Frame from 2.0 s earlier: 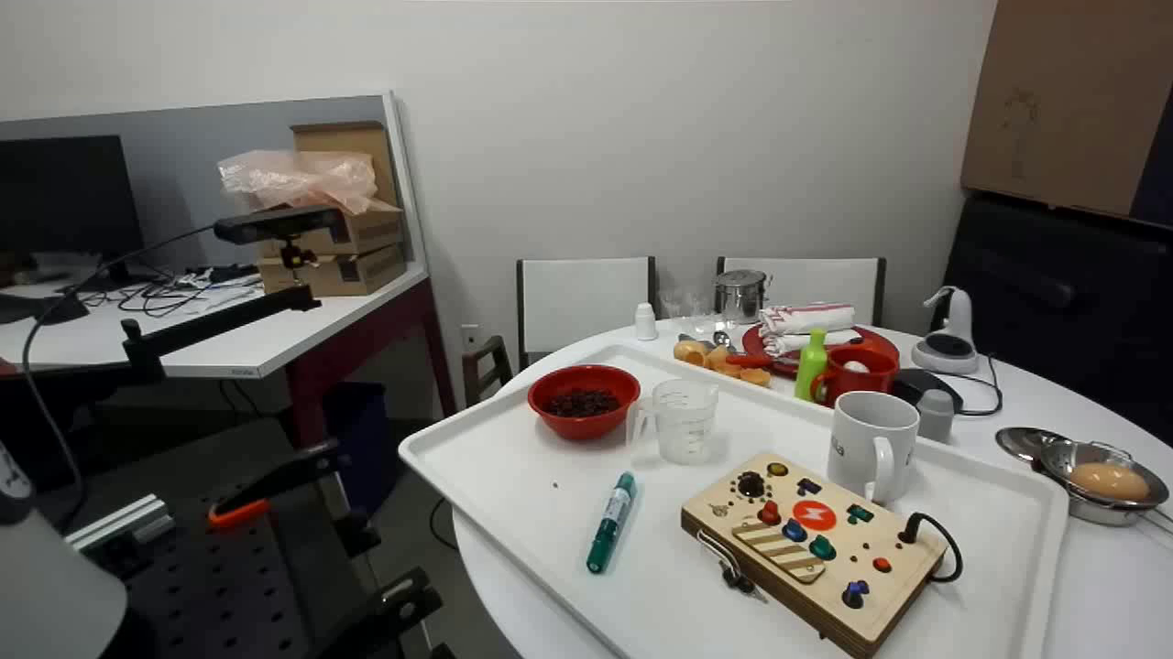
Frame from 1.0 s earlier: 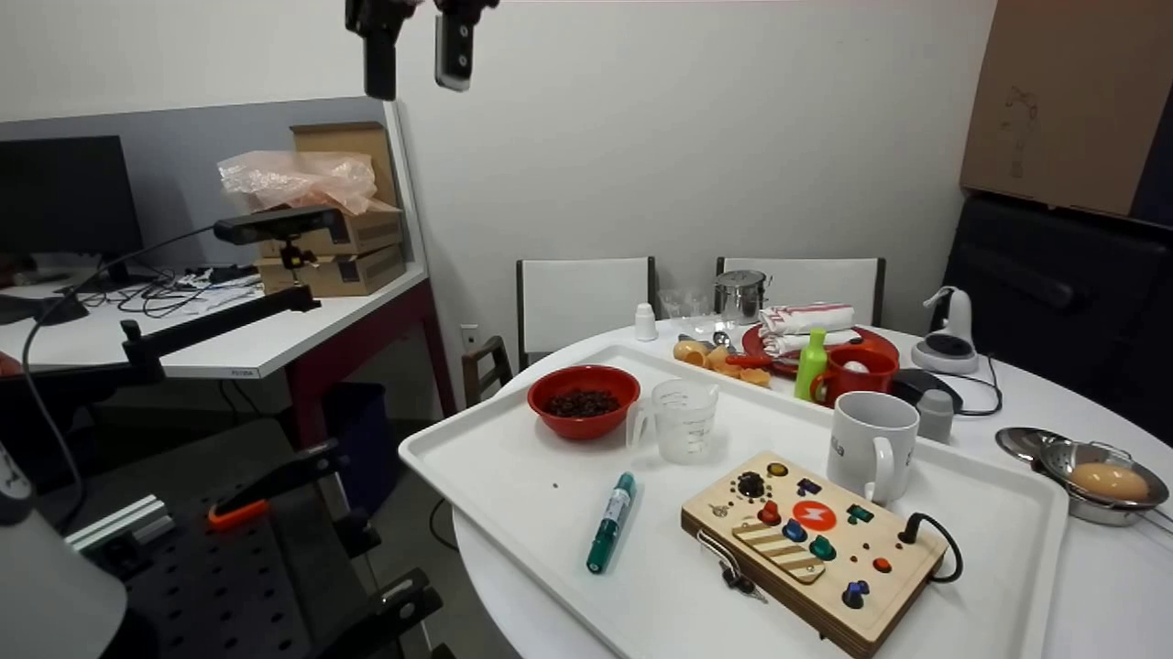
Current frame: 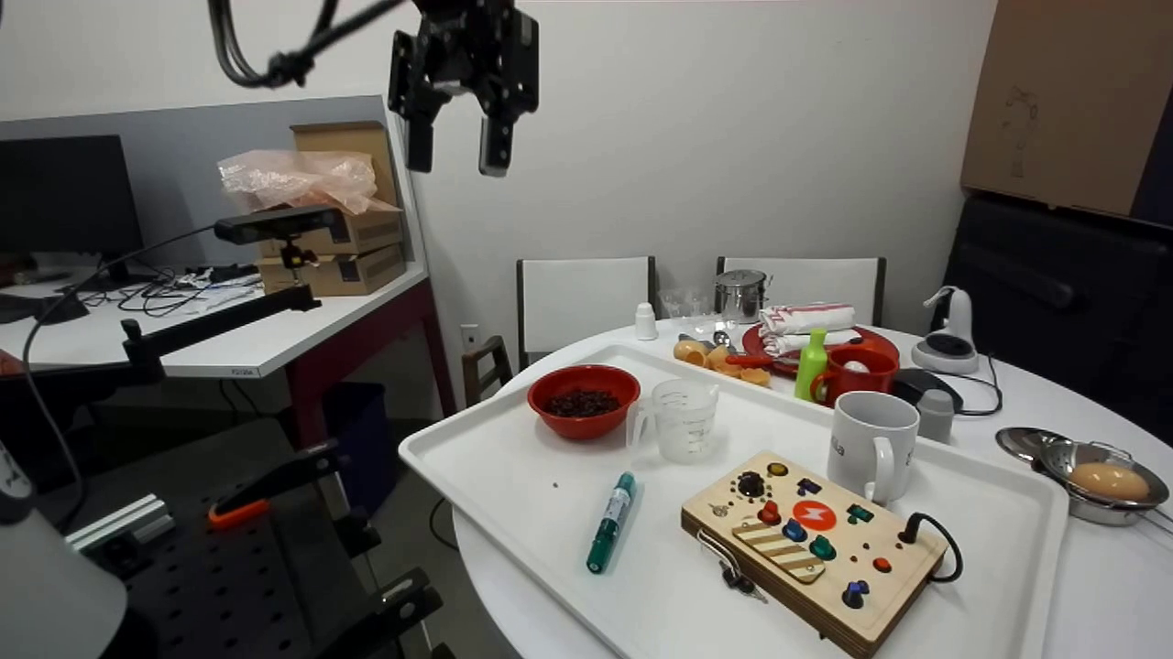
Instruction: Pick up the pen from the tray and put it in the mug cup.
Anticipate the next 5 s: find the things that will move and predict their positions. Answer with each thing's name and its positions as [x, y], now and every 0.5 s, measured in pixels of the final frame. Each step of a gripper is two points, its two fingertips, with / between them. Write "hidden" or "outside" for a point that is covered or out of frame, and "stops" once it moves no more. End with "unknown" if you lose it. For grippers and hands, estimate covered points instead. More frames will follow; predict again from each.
gripper: [497, 179]/[427, 177] [542, 280]/[462, 269] [554, 359]/[475, 342] [591, 394]/[517, 376] [598, 390]/[524, 372] [609, 413]/[541, 397] [642, 451]/[575, 441] [654, 476]/[587, 465] [662, 489]/[606, 479] [649, 489]/[631, 487] [652, 486]/[636, 484]

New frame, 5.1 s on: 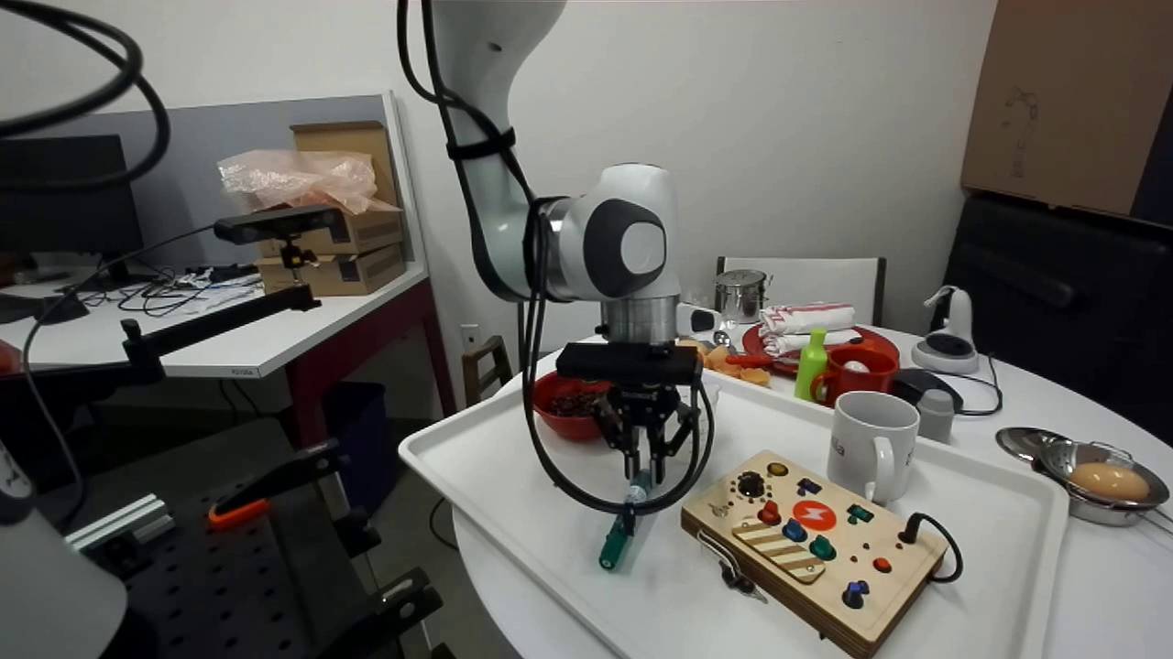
green marker pen: [625, 518] [662, 464] [695, 402] [753, 380] [814, 363] [845, 339] [869, 339] [880, 372] [901, 359] [898, 376] [884, 427]
gripper: [654, 483]/[638, 481] [693, 430]/[676, 428] [724, 367]/[707, 366] [798, 347]/[781, 345] [872, 330]/[855, 327] [893, 295]/[878, 293] [920, 299]/[905, 298] [924, 340]/[910, 338] [959, 313]/[945, 312] [938, 312]/[925, 310] [927, 334]/[921, 333]

